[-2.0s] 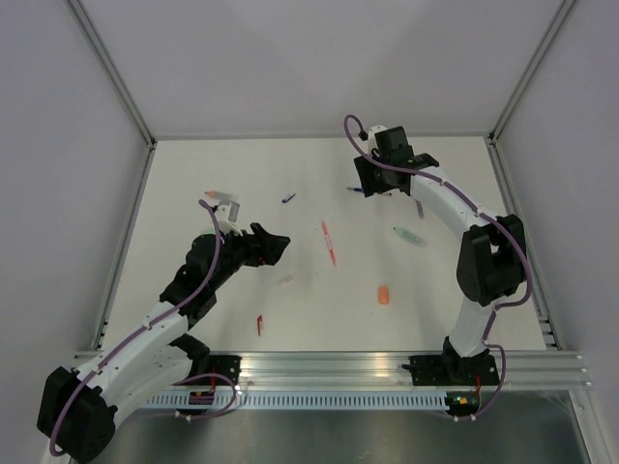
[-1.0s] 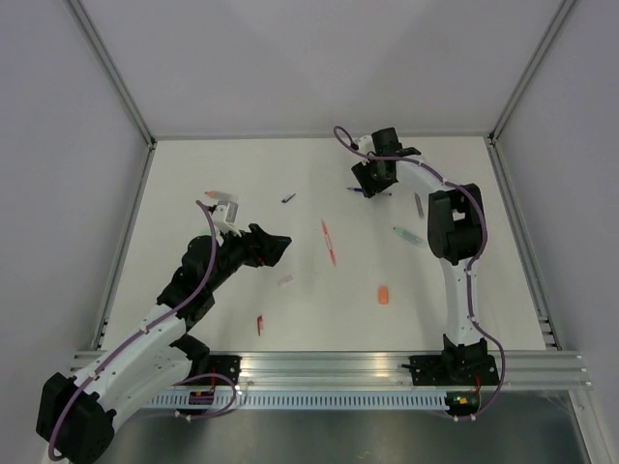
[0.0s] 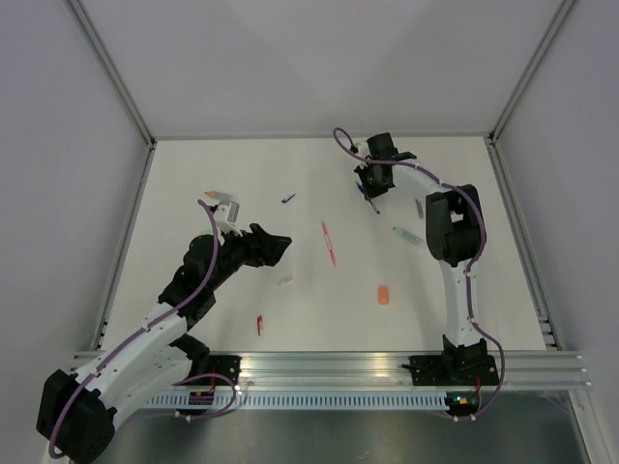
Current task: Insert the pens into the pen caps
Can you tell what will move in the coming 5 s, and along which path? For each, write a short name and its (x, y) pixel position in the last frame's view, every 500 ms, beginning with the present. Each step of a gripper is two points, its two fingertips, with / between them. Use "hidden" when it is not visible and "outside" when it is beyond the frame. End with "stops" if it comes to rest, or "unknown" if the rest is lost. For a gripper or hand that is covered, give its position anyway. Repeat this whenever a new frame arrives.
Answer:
blue pen: (368, 198) (364, 208) (339, 224) (314, 241) (296, 256) (289, 259) (297, 254) (304, 248) (349, 228) (359, 224) (361, 224)
robot's left gripper: (267, 235)/(289, 237) (269, 237)/(291, 239) (276, 242)/(297, 245) (278, 240)/(297, 242) (281, 237)/(291, 237) (291, 238)/(291, 238) (293, 240)/(293, 240) (282, 237)/(297, 240) (274, 216)/(293, 210) (264, 178)/(287, 178) (277, 183)/(295, 187)
robot's right gripper: (368, 198)/(368, 198) (377, 214)/(377, 214) (367, 216)/(367, 216) (310, 244)/(310, 244) (291, 258)/(291, 258) (286, 267)/(292, 262) (287, 275)/(288, 274) (305, 259)/(305, 259) (346, 237)/(346, 237) (353, 234)/(353, 234) (354, 233)/(354, 233)

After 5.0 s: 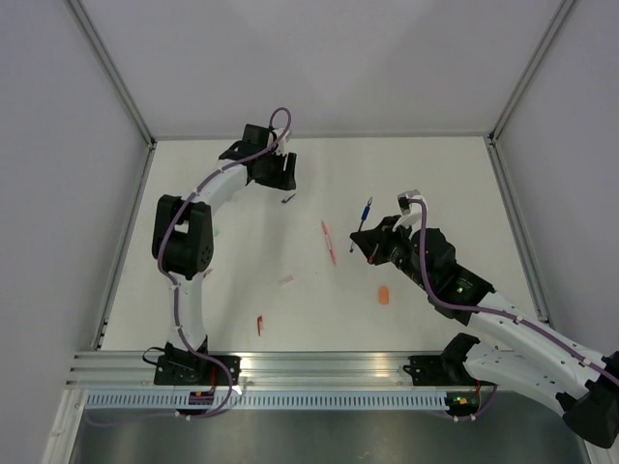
robot's left gripper: (277, 183)/(295, 187) (282, 186)/(299, 191) (285, 193)/(299, 197) (296, 200)/(308, 203) (300, 210)/(311, 213) (280, 164)/(293, 158) (283, 195)/(295, 189) (284, 202)/(294, 196) (281, 212)/(290, 206) (279, 211)/(287, 207) (280, 211)/(285, 208)

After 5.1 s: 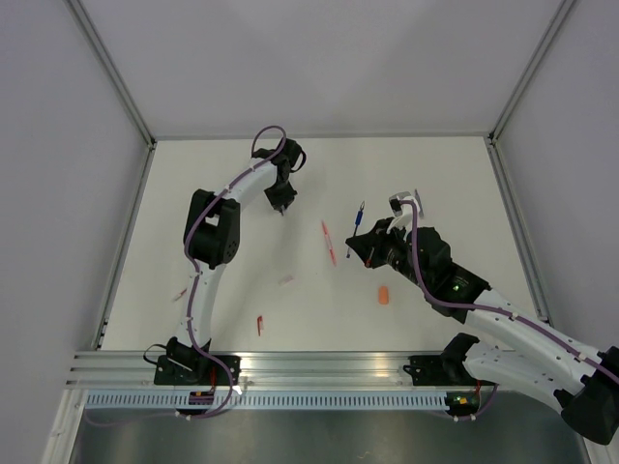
blue pen: (355, 230) (352, 232) (348, 234) (334, 242) (321, 249) (319, 252) (318, 254) stops
blue pen cap: (282, 209) (278, 218) (277, 226) (302, 219) (320, 214) (320, 215) (320, 216) (319, 218) (317, 219) stops
robot's left gripper: (280, 211)/(284, 208) (275, 216)/(276, 215) (275, 226)/(277, 225) (309, 217)/(310, 217) (321, 214)/(322, 214) (317, 210)/(318, 211) (319, 215)/(320, 216) (324, 222)/(325, 223) (319, 221)/(320, 222) stops
robot's right gripper: (350, 239)/(350, 239) (350, 239)/(350, 239) (343, 243)/(343, 243) (332, 248)/(332, 248) (317, 259)/(317, 259) (314, 265)/(314, 265) (314, 266)/(314, 266) (316, 263)/(316, 263) (313, 268)/(313, 268) stops

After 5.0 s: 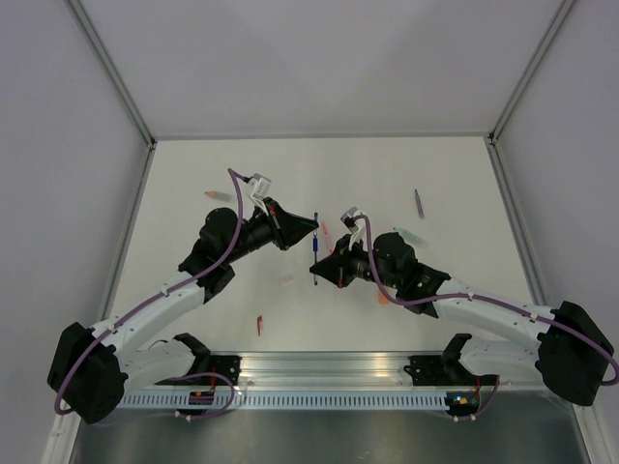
blue pen: (315, 256) (318, 253) (320, 252) (321, 252) (318, 256) (320, 260) (328, 262) (330, 261) (330, 256) (331, 248) (332, 241)
blue pen cap: (315, 221) (318, 223) (322, 225) (323, 226) hidden (319, 233) (321, 236) (324, 236) (325, 232) (326, 225) (326, 218)
robot's left gripper: (316, 221)/(316, 221) (318, 221)/(319, 221) (323, 225)/(323, 225) (321, 225)/(328, 235) (322, 216)/(329, 223) (325, 224)/(325, 224) (324, 227)/(324, 227) (329, 227)/(329, 227) (330, 223)/(330, 223) (330, 214)/(330, 214) (331, 211)/(331, 211)
robot's right gripper: (312, 267)/(312, 267) (315, 263)/(315, 263) (317, 262)/(317, 262) (317, 262)/(317, 262) (314, 267)/(314, 267) (318, 270)/(318, 270) (329, 271)/(329, 271) (333, 269)/(333, 269) (331, 264)/(331, 264) (333, 255)/(333, 255) (335, 249)/(335, 249)

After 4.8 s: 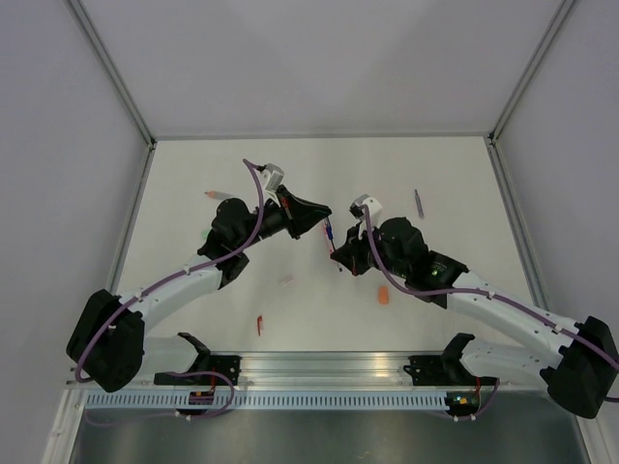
blue pen: (333, 243) (330, 237) (328, 232) (328, 231) (333, 233) (345, 238) stops
blue pen cap: (327, 219) (324, 214) (329, 210) (330, 210) (334, 212) hidden hidden hidden hidden (344, 224) (344, 224)
robot's left gripper: (331, 211)/(331, 211) (329, 206)/(329, 206) (330, 228)/(334, 232) (322, 231)/(330, 238) (304, 234)/(320, 246) (270, 226)/(293, 231) (266, 225)/(290, 229) (266, 226)/(290, 230) (272, 230)/(295, 235) stops
robot's right gripper: (334, 251)/(334, 251) (330, 245)/(330, 245) (325, 242)/(325, 242) (324, 246)/(324, 246) (332, 244)/(332, 244) (348, 245)/(348, 245) (347, 248)/(353, 247) (355, 204)/(366, 203) (408, 196)/(420, 196) (415, 207)/(425, 207) (417, 205)/(417, 205)

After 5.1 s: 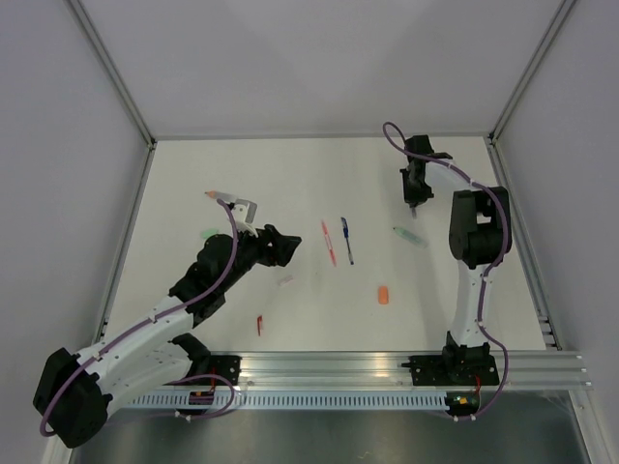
gray marker with purple tip: (413, 203) (363, 227) (318, 247) (307, 250) (298, 252) (306, 247) (320, 240) (344, 230) (357, 230) stops
robot's left gripper: (277, 231)/(299, 237) (279, 233)/(295, 233) (288, 234)/(298, 237) (294, 238)/(303, 242) (303, 242)/(303, 243) (305, 244)/(305, 244) (291, 235)/(301, 236) (262, 221)/(270, 192) (277, 271)/(285, 243) (280, 284)/(286, 261) (284, 288)/(290, 270)
robot's right gripper: (414, 205)/(414, 205) (351, 206)/(351, 206) (319, 249)/(319, 249) (306, 252)/(306, 252) (298, 254)/(298, 254) (294, 262)/(295, 261) (312, 254)/(312, 254) (337, 240)/(337, 240) (351, 239)/(351, 239) stops

